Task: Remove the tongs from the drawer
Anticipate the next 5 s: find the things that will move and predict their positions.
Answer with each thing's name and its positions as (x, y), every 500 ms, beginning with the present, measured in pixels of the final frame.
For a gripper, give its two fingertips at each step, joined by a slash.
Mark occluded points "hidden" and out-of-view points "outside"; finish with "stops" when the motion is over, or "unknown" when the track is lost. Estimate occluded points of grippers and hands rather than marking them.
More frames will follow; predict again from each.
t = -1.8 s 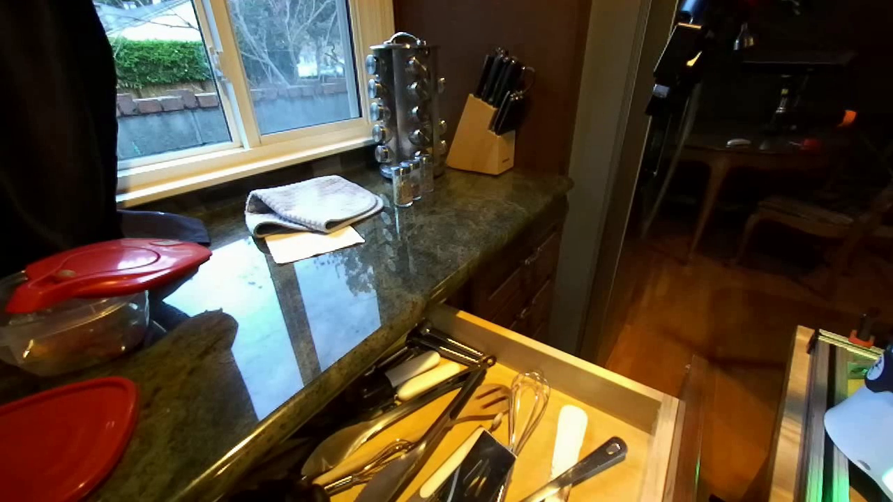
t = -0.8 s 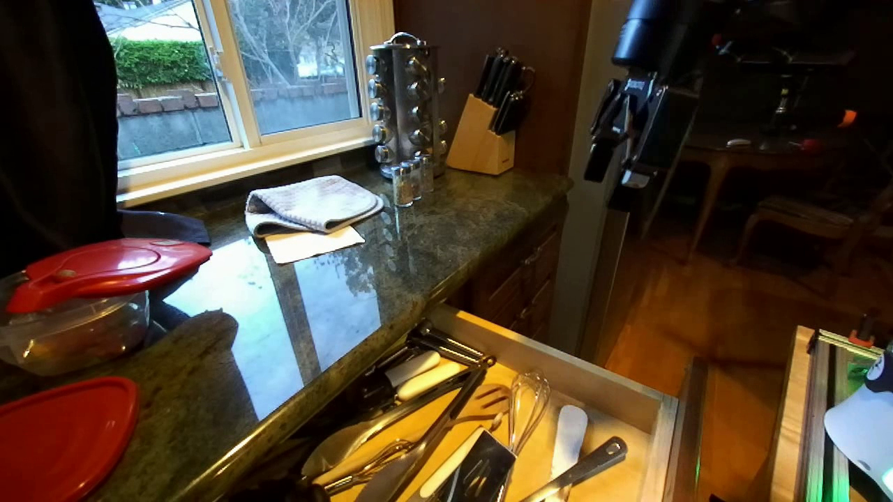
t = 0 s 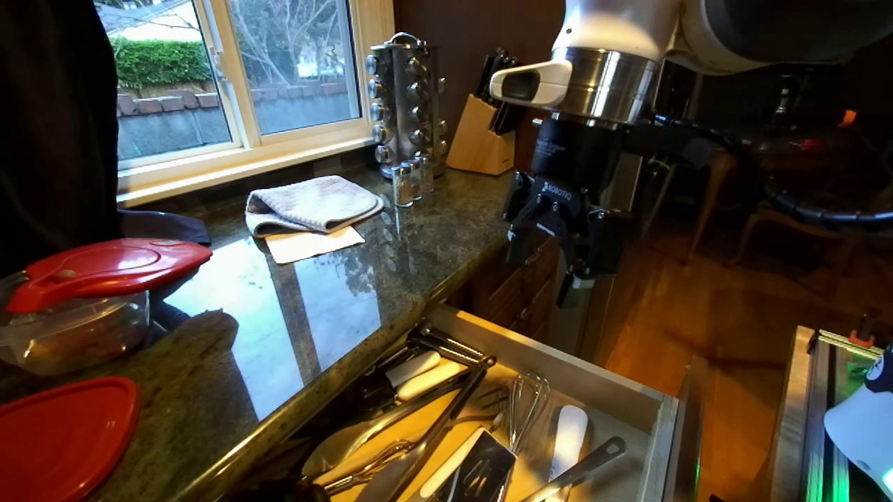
gripper: (514, 265)/(562, 304) (510, 276)/(563, 315) (489, 330)/(541, 375) (478, 348)/(528, 392) (465, 359)/(507, 398) (447, 374)/(481, 406) (440, 393)/(469, 421) (440, 402)/(462, 424) (440, 416)/(447, 423) (442, 430)/(444, 432) (445, 427)/(447, 429)

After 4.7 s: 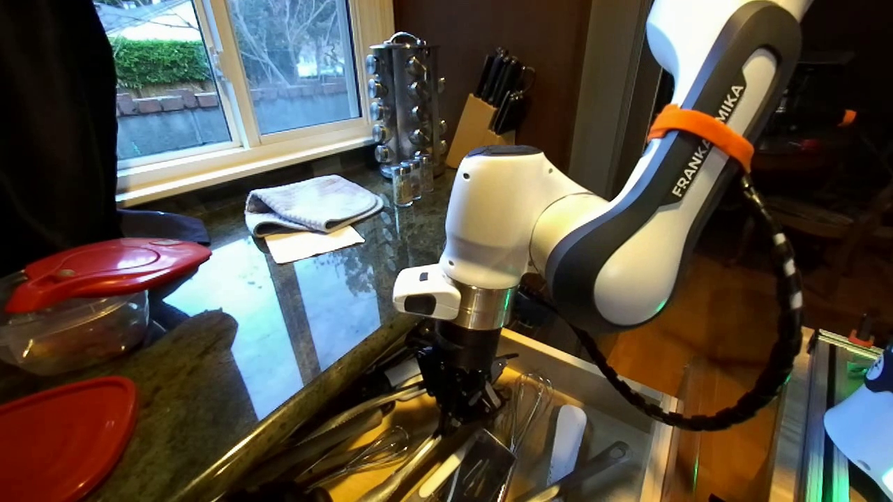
black tongs: (382, 441) (385, 436) (395, 435) (411, 433) (427, 427) (389, 350) (351, 274) (349, 249) (344, 248) (345, 259) (332, 273)
wooden utensil drawer: (486, 441) (486, 441) (486, 441) (497, 445) (519, 455) stops
gripper: (445, 430)/(447, 432) (445, 425)/(447, 427) (462, 407)/(464, 409) (490, 416)/(493, 417) (497, 421)/(500, 422) (436, 352)/(439, 353) (410, 282)/(412, 283) (408, 259)/(410, 259) (399, 258)/(401, 259) (397, 268)/(399, 268) (384, 278)/(385, 278)

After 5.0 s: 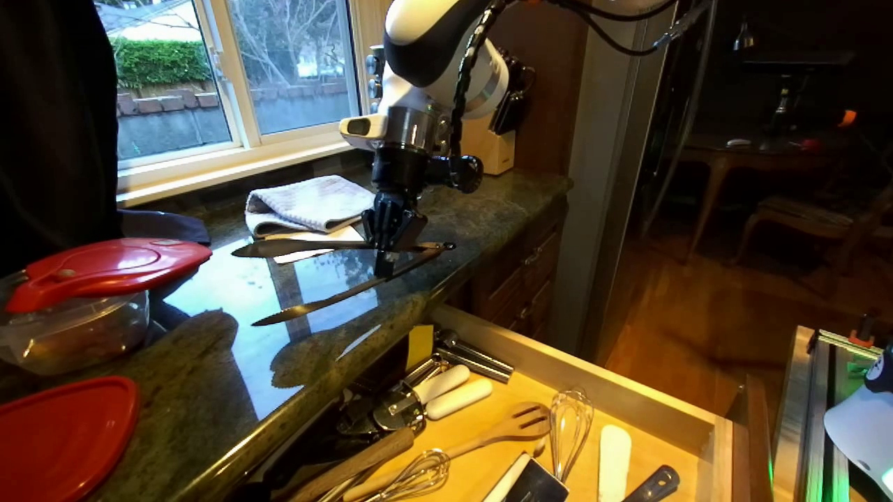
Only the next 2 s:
gripper: (384, 278)/(385, 278) (378, 281)/(386, 284) (363, 264)/(391, 271) (363, 200)/(387, 215) (429, 198)/(439, 217)

